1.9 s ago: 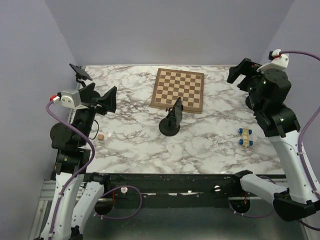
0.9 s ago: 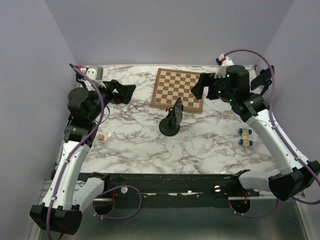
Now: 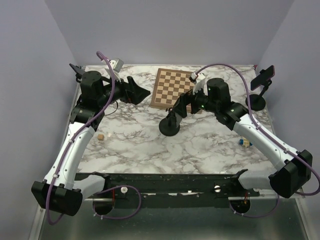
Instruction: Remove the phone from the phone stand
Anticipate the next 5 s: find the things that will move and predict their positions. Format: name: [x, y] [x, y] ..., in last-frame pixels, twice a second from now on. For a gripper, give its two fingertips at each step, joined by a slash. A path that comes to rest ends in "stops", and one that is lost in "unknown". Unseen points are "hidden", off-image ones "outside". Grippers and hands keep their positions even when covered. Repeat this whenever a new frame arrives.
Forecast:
black phone: [178, 111] [178, 111] [178, 111] [176, 109] [174, 105] [173, 104] [174, 103] [175, 103] [178, 103] stops
black phone stand with round base: [170, 121] [170, 121] [170, 121] [168, 120] [166, 117] [166, 116] [173, 116] stops
robot's left gripper: [137, 87]/[150, 91] [137, 86]/[150, 91] [138, 85]/[150, 91] [146, 90]/[156, 94] [151, 95]/[159, 97] [159, 106]/[166, 109] [158, 105]/[165, 109] [163, 115]/[170, 119] [166, 115]/[178, 121] [167, 111]/[176, 116] [168, 109]/[175, 113]
robot's right gripper: [173, 109]/[185, 100] [170, 112]/[180, 102] [170, 112]/[179, 103] [169, 106]/[179, 100] [170, 97]/[183, 97] [170, 96]/[183, 98] [170, 102]/[185, 103] stops

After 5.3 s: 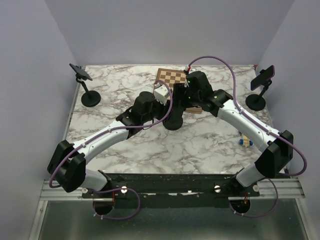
black phone: [178, 104] [178, 104] [178, 104] [180, 104] [180, 104] [180, 104] [180, 104] [181, 105] [181, 106] [184, 106] [188, 103]
robot's left gripper: [167, 107]/[174, 112] [170, 108]/[175, 112] [171, 108]/[174, 111] [173, 110]/[176, 113] [174, 110]/[176, 113] [173, 108]/[176, 111] [172, 108]/[175, 111] [172, 109]/[175, 112] [170, 109]/[173, 112] [170, 109]/[172, 112] [162, 109]/[172, 118]
robot's right gripper: [170, 103]/[184, 102] [170, 104]/[183, 102] [172, 103]/[185, 101] [174, 103]/[187, 99] [175, 103]/[186, 99] [175, 101]/[187, 97] [175, 101]/[187, 96] [175, 104]/[185, 97] [175, 105]/[183, 97] [180, 104]/[189, 97] [190, 96]/[203, 93]

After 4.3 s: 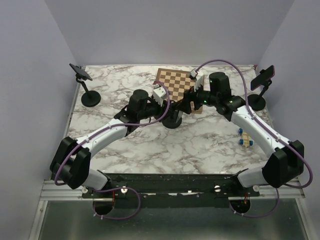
black phone: [182, 107] [186, 104] [190, 101] [177, 100] [167, 102] [162, 102] [160, 104] [154, 104] [132, 103] [125, 116] [130, 99]
robot's left gripper: [170, 110]/[173, 112] [169, 109]/[172, 112] [159, 103]/[170, 113] [158, 100]/[168, 109] [159, 103]/[165, 107] [161, 104]/[164, 106] [161, 106]/[161, 106] [159, 105]/[159, 105] [128, 103]/[128, 103] [121, 115]/[121, 115] [129, 95]/[129, 95]
robot's right gripper: [177, 107]/[185, 99] [187, 98]/[199, 94] [189, 93]/[202, 91] [166, 96]/[179, 95] [161, 95]/[174, 94] [156, 98]/[169, 96] [155, 99]/[167, 97] [164, 87]/[181, 88] [193, 80]/[212, 86] [195, 84]/[214, 88] [202, 83]/[220, 88]

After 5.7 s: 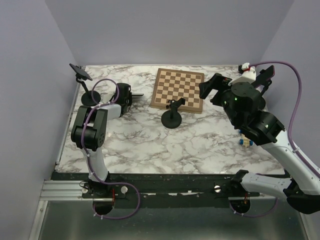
black phone: [81, 72] [81, 72] [81, 72] [81, 72] [81, 72] [81, 72] [81, 72] [81, 72] [79, 73] [82, 89] [105, 98]
black phone stand with round base: [89, 92] [89, 92] [89, 92] [89, 92] [89, 92] [89, 92] [89, 92] [89, 92] [88, 94] [89, 108] [106, 113]
robot's left gripper: [129, 95]/[129, 93] [131, 102]/[130, 94] [128, 102]/[127, 89] [116, 102]/[122, 88] [74, 97]/[85, 84] [69, 79]/[81, 67] [71, 78]/[79, 69] [75, 76]/[77, 73] [73, 72]/[73, 72] [77, 87]/[77, 87] [101, 95]/[102, 95]
robot's right gripper: [201, 83]/[220, 88] [201, 83]/[220, 88] [196, 85]/[216, 89] [184, 92]/[203, 92] [181, 91]/[199, 89] [183, 91]/[201, 88] [184, 91]/[202, 88] [183, 91]/[202, 89] [183, 92]/[201, 89] [179, 93]/[197, 90] [178, 93]/[195, 90]

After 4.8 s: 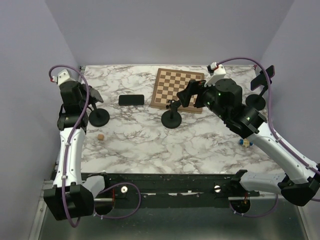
black phone: [93, 93] [119, 104] [134, 112] [138, 114] [141, 115] [141, 115] [153, 119] [160, 122] stops
black phone stand with round base: [98, 112] [117, 116] [130, 122] [137, 128] [140, 130] [141, 130] [151, 133] [158, 136] stops
robot's left gripper: [88, 92]/[88, 92] [114, 104]/[114, 104] [128, 110]/[128, 110] [132, 109]/[134, 109] [127, 108]/[136, 112] [136, 111]/[137, 111] [156, 115]/[156, 115] [140, 109]/[149, 115] [123, 121]/[136, 124] [127, 128]/[138, 130] [137, 133]/[142, 134]
robot's right gripper: [178, 93]/[196, 90] [178, 94]/[195, 91] [170, 98]/[187, 94] [147, 118]/[161, 107] [141, 121]/[154, 108] [147, 113]/[162, 102] [153, 111]/[169, 100] [158, 119]/[174, 108] [150, 125]/[165, 113] [147, 121]/[162, 110] [146, 122]/[160, 112]

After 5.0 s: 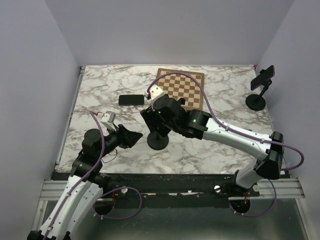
black phone: [158, 122] [158, 122] [158, 123] [158, 123] [158, 123] [157, 123] [157, 123] [159, 122] [161, 122] [159, 122] [164, 115]
robot's left gripper: [136, 132]/[142, 134] [143, 131]/[149, 133] [148, 130]/[155, 133] [150, 127]/[156, 130] [153, 125]/[156, 127] [153, 126]/[156, 128] [152, 127]/[154, 129] [154, 128]/[156, 129] [156, 129]/[158, 130] [154, 133]/[154, 133] [142, 127]/[152, 134]
robot's right gripper: [146, 122]/[160, 112] [146, 122]/[160, 112] [146, 122]/[160, 112] [146, 121]/[160, 113] [146, 121]/[160, 112] [148, 120]/[162, 111] [149, 121]/[160, 110] [149, 123]/[157, 110] [150, 126]/[157, 113] [146, 128]/[153, 117] [154, 109]/[166, 101]

